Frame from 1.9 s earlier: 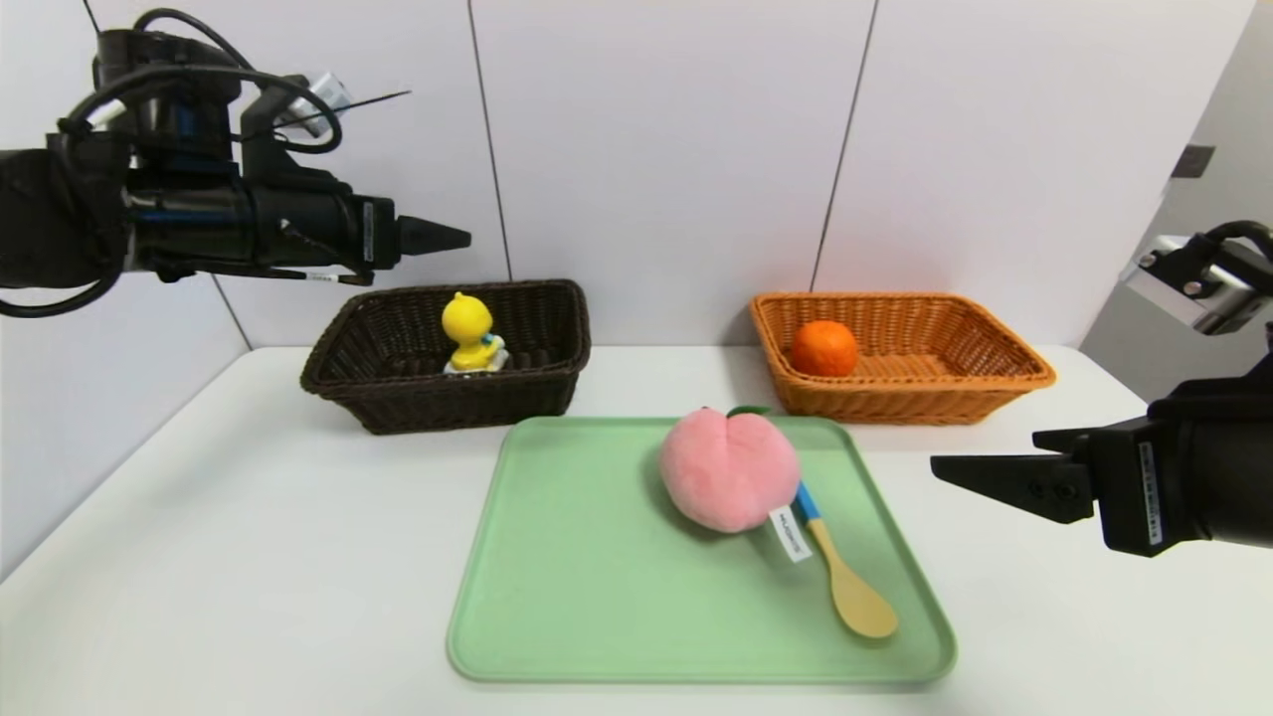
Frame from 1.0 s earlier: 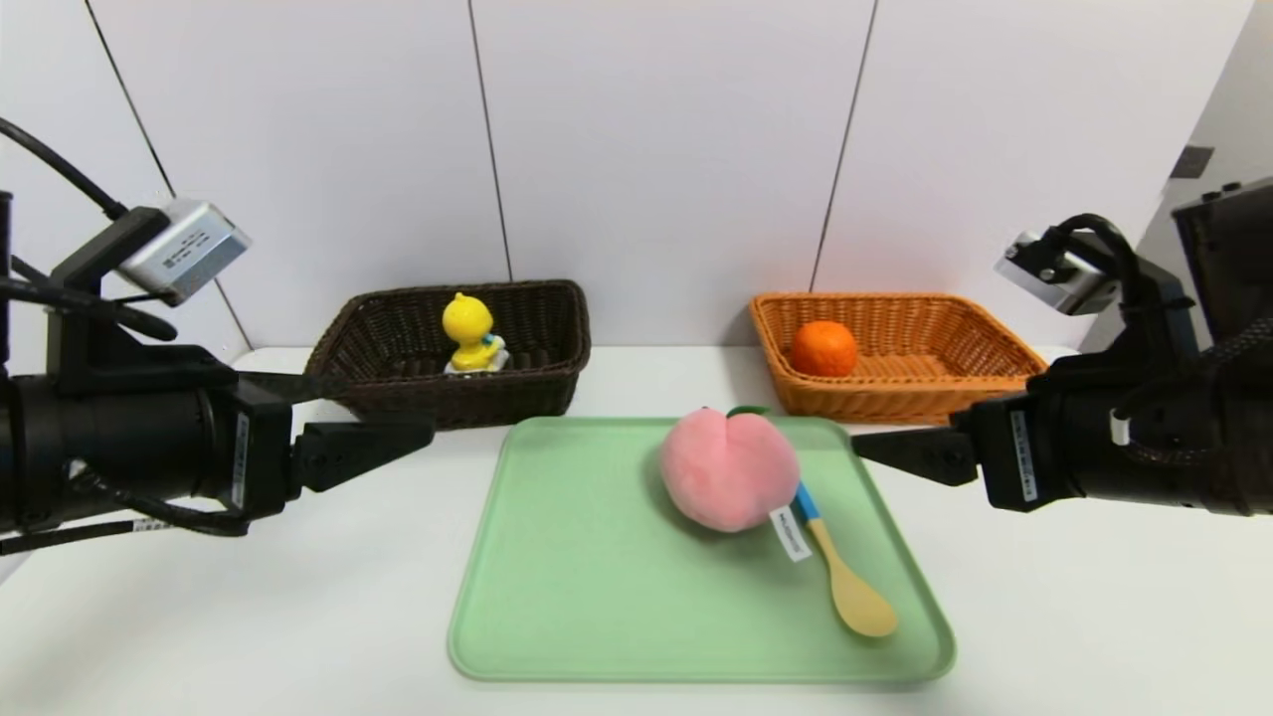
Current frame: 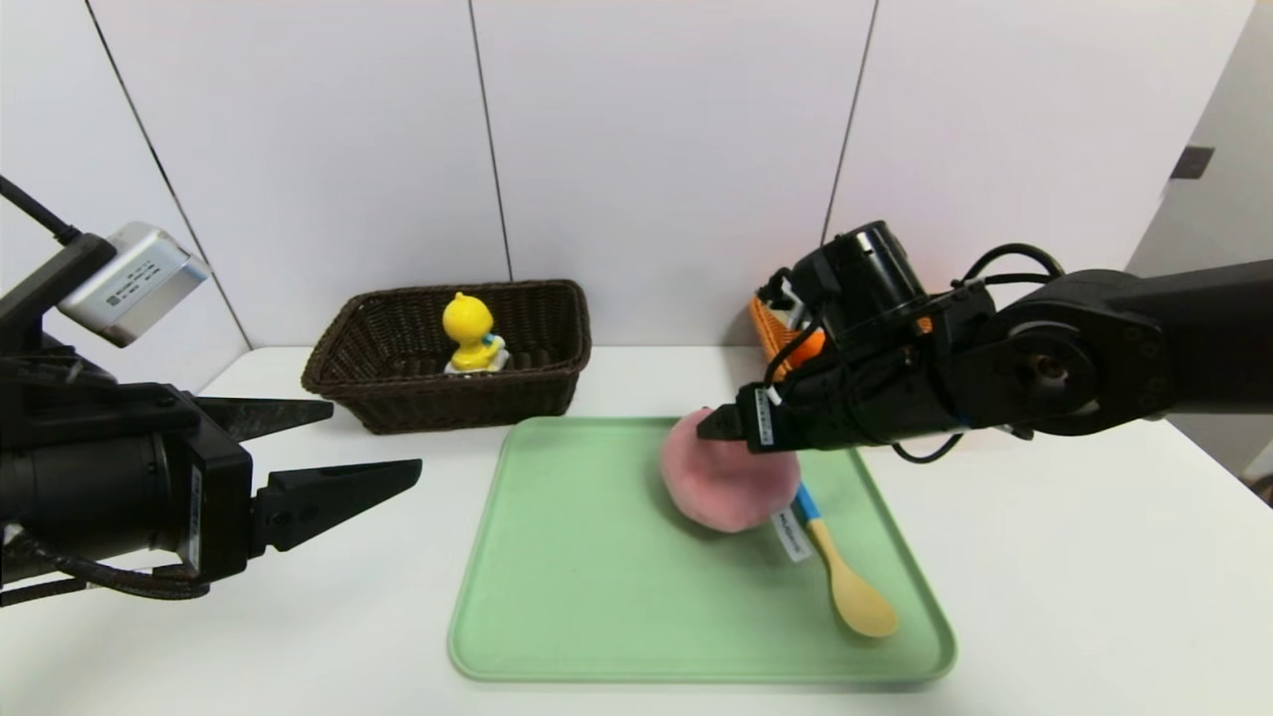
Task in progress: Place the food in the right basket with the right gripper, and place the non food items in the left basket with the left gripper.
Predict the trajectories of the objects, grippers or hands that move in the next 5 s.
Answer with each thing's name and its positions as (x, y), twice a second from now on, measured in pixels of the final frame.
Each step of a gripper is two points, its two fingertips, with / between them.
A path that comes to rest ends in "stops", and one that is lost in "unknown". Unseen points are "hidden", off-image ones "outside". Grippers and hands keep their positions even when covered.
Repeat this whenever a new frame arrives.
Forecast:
pink plush peach: (730, 469) (734, 453) (737, 437) (767, 386) (849, 266) (880, 287) (911, 308) (923, 321) (924, 328) stops
left gripper: (422, 469)/(334, 410) (421, 468)/(333, 408) (420, 466)/(333, 407) (420, 463)/(332, 404) (420, 457)/(332, 400) (420, 461)/(332, 402) (420, 464)/(332, 405) (421, 460)/(334, 400) (423, 451)/(337, 392) (425, 442)/(339, 383) (514, 449)/(421, 396)
right gripper: (696, 430)/(784, 434) (707, 419)/(779, 420) (719, 409)/(775, 407) (754, 362)/(800, 361) (839, 243)/(885, 253) (871, 265)/(912, 277) (902, 287)/(940, 301) (924, 279)/(969, 298) (938, 251)/(1001, 277) (952, 222)/(1032, 256) (969, 220)/(1059, 259)

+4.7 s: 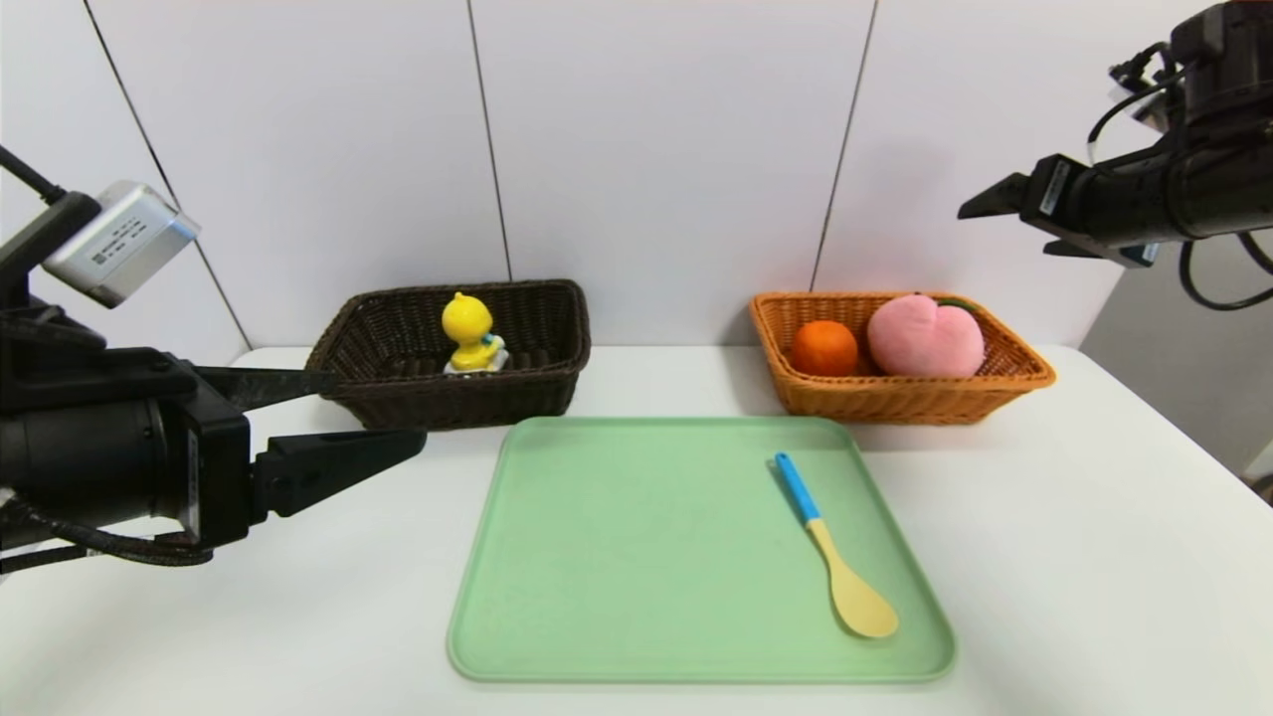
left gripper: (426, 440)/(340, 380) (558, 454)/(462, 404) (690, 469)/(583, 427) (818, 486)/(701, 454) (858, 516)/(747, 503) (866, 530)/(762, 525) (866, 536)/(769, 537) (863, 540)/(774, 542) (855, 541)/(780, 546) (842, 541)/(789, 547) (828, 542)/(808, 546)
right gripper: (957, 213)/(1042, 249) (975, 224)/(1067, 264) (993, 236)/(1092, 278) (1010, 249)/(1115, 294) (1010, 267)/(1113, 311) (1004, 278)/(1108, 322) (996, 287)/(1102, 331) (991, 295)/(1096, 339) stops

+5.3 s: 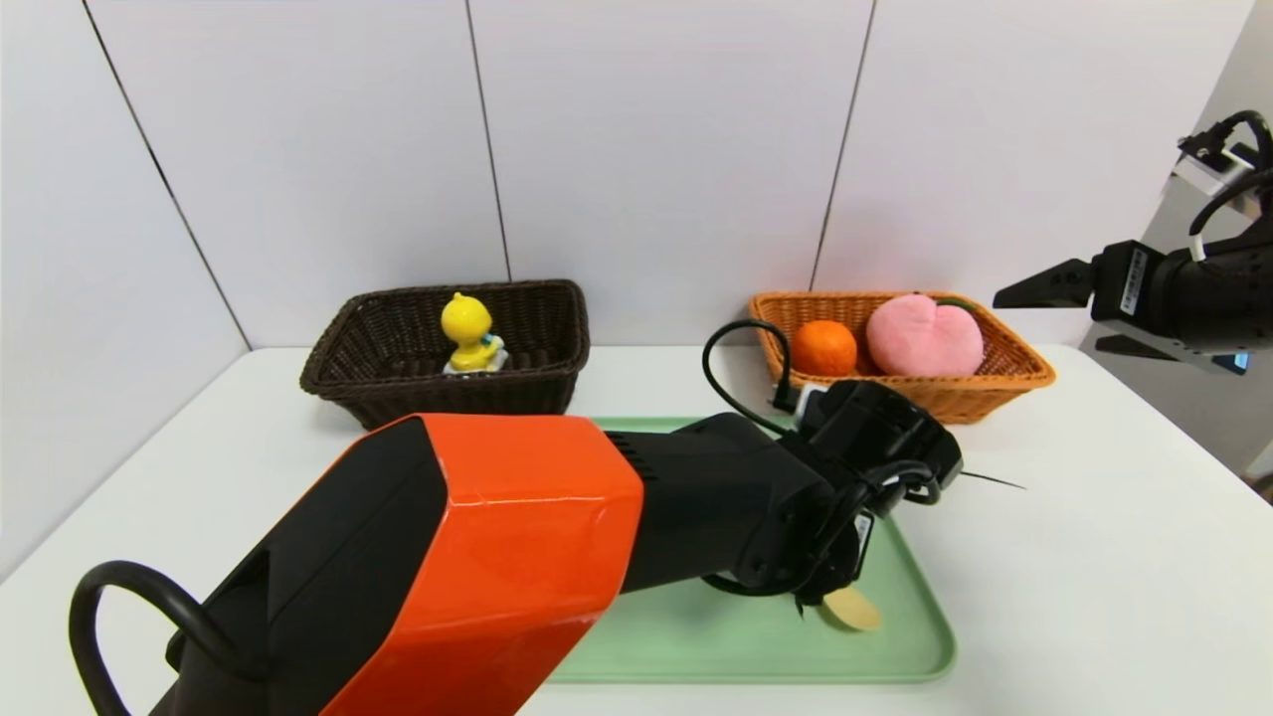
wooden spoon with blue handle: (821, 545) (767, 535) (707, 435) (502, 281) (435, 265) (415, 310) (438, 338) (449, 362) hidden hidden hidden
left gripper: (824, 541)/(808, 543) (794, 517)/(776, 517) (741, 413)/(723, 412) (535, 268)/(517, 262) (446, 269)/(432, 261) (429, 315)/(419, 304) (456, 342)/(446, 330) (473, 359)/(452, 346) (497, 321)/(428, 308) (448, 249)/(363, 241) (309, 331)/(214, 304)
right gripper: (991, 300)/(1094, 344) (990, 300)/(1094, 344) (989, 300)/(1092, 342) (989, 300)/(1092, 342) (989, 300)/(1092, 342) (989, 300)/(1094, 340) (989, 301)/(1092, 342) (989, 303)/(1092, 345) (995, 305)/(1096, 346) (1025, 295)/(1132, 333) outside

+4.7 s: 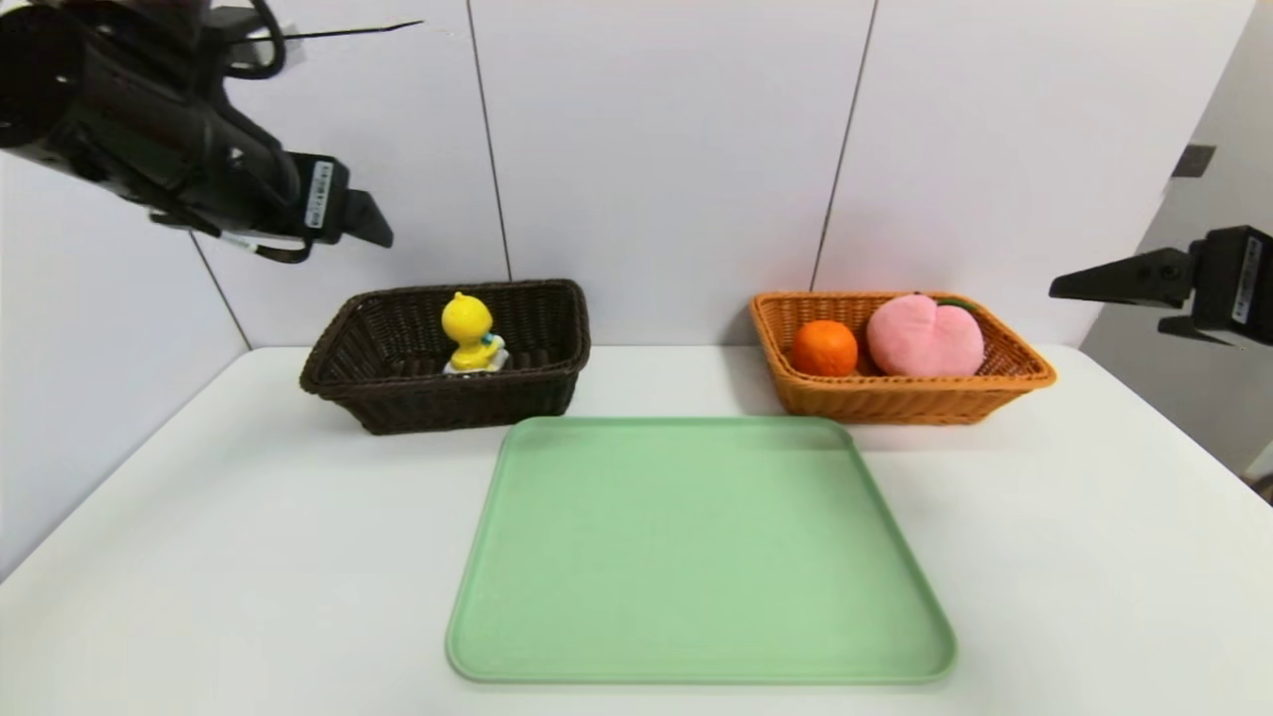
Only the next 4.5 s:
left gripper: (392, 243)/(304, 231) (236, 409)/(135, 367) (95, 571)/(7, 501) (30, 670)/(0, 587) outside outside outside outside outside outside

